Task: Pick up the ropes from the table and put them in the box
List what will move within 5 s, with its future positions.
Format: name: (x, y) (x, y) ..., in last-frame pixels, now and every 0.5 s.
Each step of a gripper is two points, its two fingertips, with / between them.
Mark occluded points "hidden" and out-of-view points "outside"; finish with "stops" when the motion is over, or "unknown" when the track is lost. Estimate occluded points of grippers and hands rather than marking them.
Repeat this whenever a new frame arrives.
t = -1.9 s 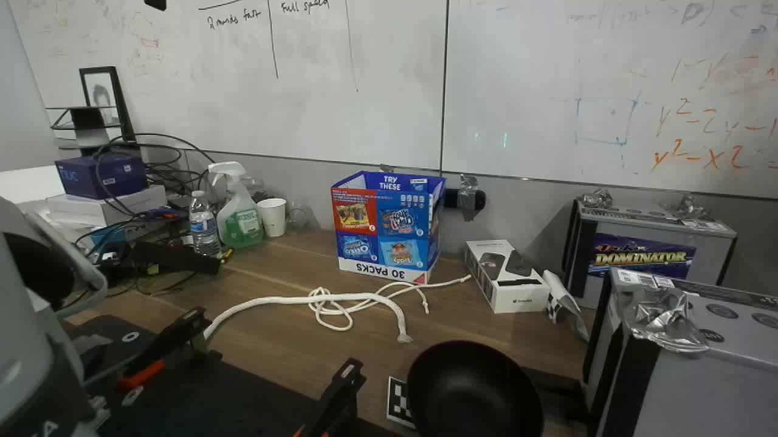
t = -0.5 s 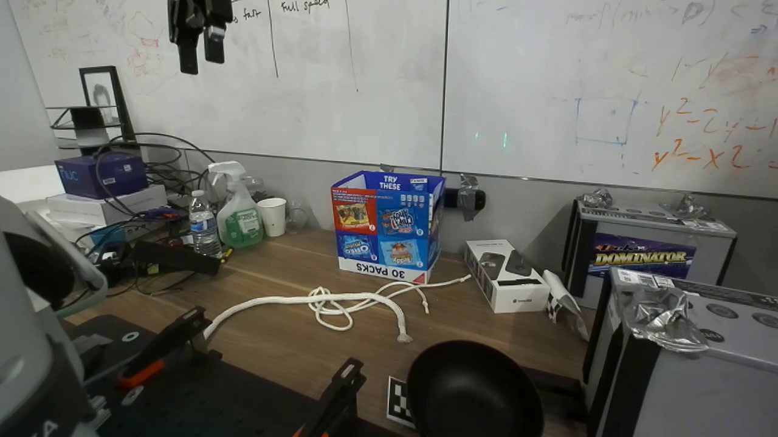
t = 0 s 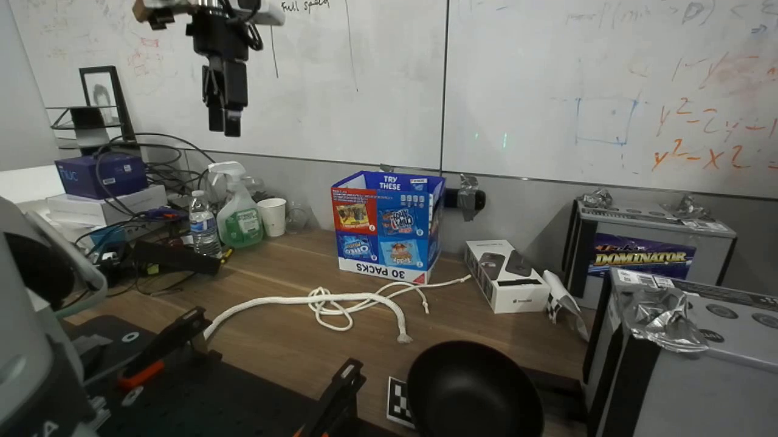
thick white rope: (309, 308) (309, 308) (309, 308) (309, 308) (309, 308) (309, 308) (308, 308) (308, 307) (306, 306) (303, 303) (302, 293)
gripper: (235, 137)/(219, 132) (254, 191)/(245, 178) (272, 241)/(265, 225) (293, 264)/(286, 248) (296, 290)/(291, 273) (297, 304)/(294, 286) (302, 306)/(300, 287) (303, 305)/(301, 286) (304, 301)/(302, 291) (304, 297)/(303, 294) (305, 288)/(304, 284)

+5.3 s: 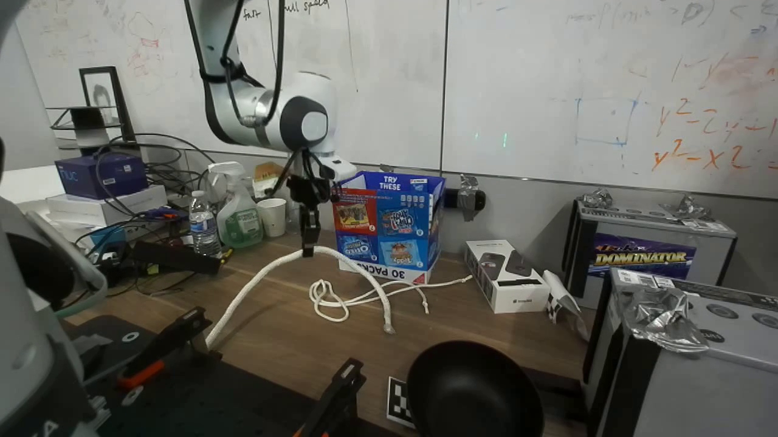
thick white rope: (301, 286) (321, 230) (343, 167) (356, 141) (366, 152) (368, 174) (370, 196) (340, 222) (333, 228) stops
gripper: (308, 256)/(307, 254) (324, 178)/(322, 177) (343, 107)/(341, 107) (352, 93)/(350, 92) (367, 102)/(366, 102) (383, 124)/(381, 123) (387, 152)/(386, 151) (388, 158)/(381, 155) (382, 149)/(371, 146) (350, 136)/(333, 134) (330, 168)/(307, 162)

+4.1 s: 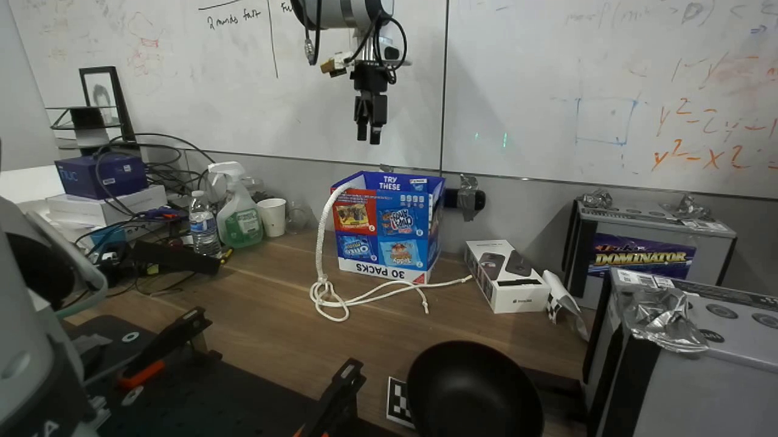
thick white rope: (333, 228) (333, 228) (333, 228) (333, 228) (333, 228) (332, 227) (332, 225) (344, 189) (357, 153) (369, 131) (378, 145)
gripper: (376, 145)/(363, 142) (342, 141)/(324, 138) (330, 176)/(305, 169) (336, 195)/(309, 186) (344, 208)/(317, 199) (338, 211)/(324, 206) (332, 210)/(329, 209) (343, 170)/(340, 169) (349, 116)/(346, 116) (363, 99)/(360, 99) (372, 112)/(370, 111)

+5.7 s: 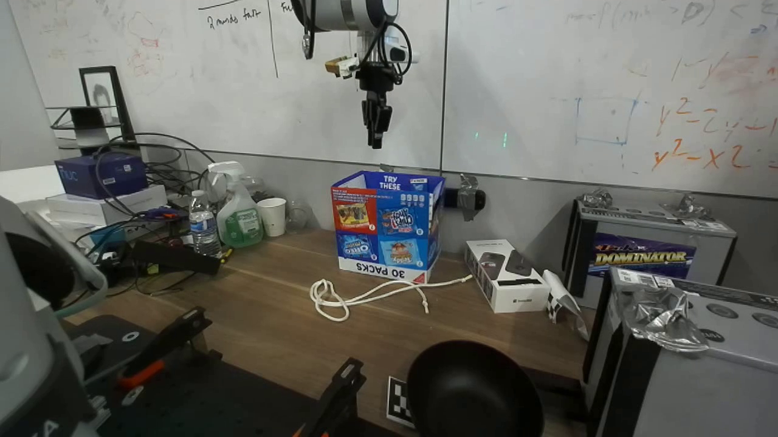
gripper: (378, 150)/(374, 147) (378, 155)/(366, 149) (357, 146)/(342, 143) (329, 169)/(310, 162) (306, 219)/(292, 206) (294, 253)/(292, 236) (297, 270)/(304, 254) (308, 288)/(321, 271) (316, 298)/(332, 280) (319, 307)/(336, 288) (318, 308)/(336, 289)

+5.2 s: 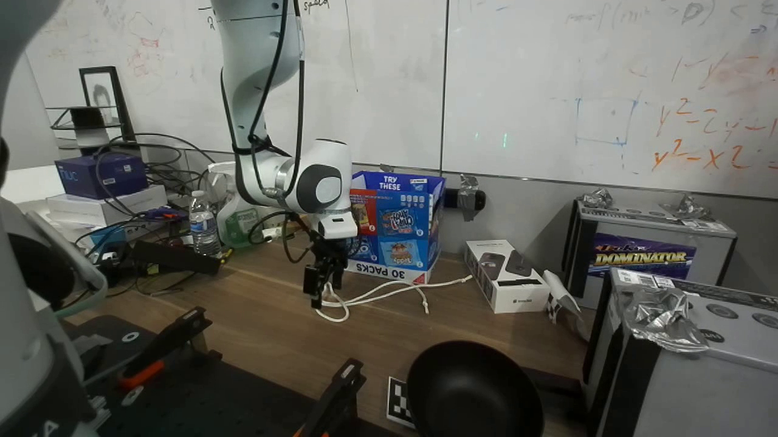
thin white rope: (368, 295) (368, 295) (368, 295) (368, 295) (368, 295) (369, 295) (370, 295) (370, 294) (370, 287) (372, 266) (373, 245)
gripper: (317, 307)/(335, 289) (309, 305)/(329, 289) (307, 305)/(327, 289) (308, 307)/(328, 291) (308, 307)/(329, 291) (311, 306)/(331, 289) (311, 309)/(332, 290) (316, 304)/(330, 292) (322, 299)/(324, 297) (325, 292)/(328, 290) (336, 243)/(338, 241)

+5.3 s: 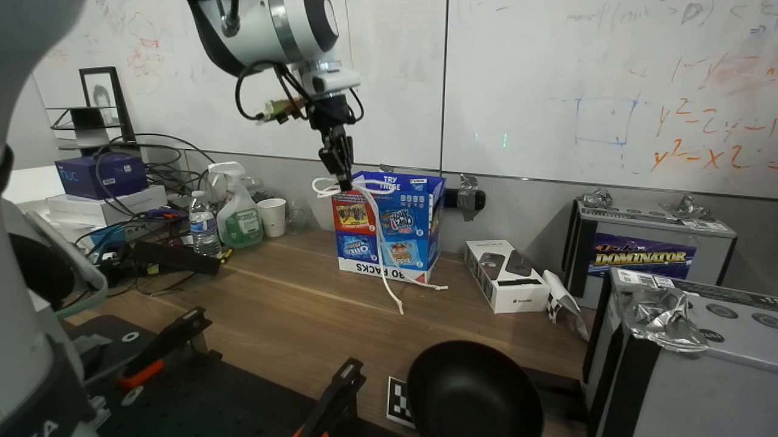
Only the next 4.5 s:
thin white rope: (374, 231) (371, 171) (383, 146) (389, 164) (387, 194) (383, 216) (385, 226) (389, 231) stops
gripper: (348, 191)/(349, 189) (356, 113)/(357, 111) (374, 86)/(375, 85) (388, 105)/(388, 104) (378, 151)/(379, 150) (373, 185)/(373, 184) (378, 191)/(379, 188) (379, 186)/(380, 180) (374, 169)/(371, 164) (372, 174)/(356, 169)

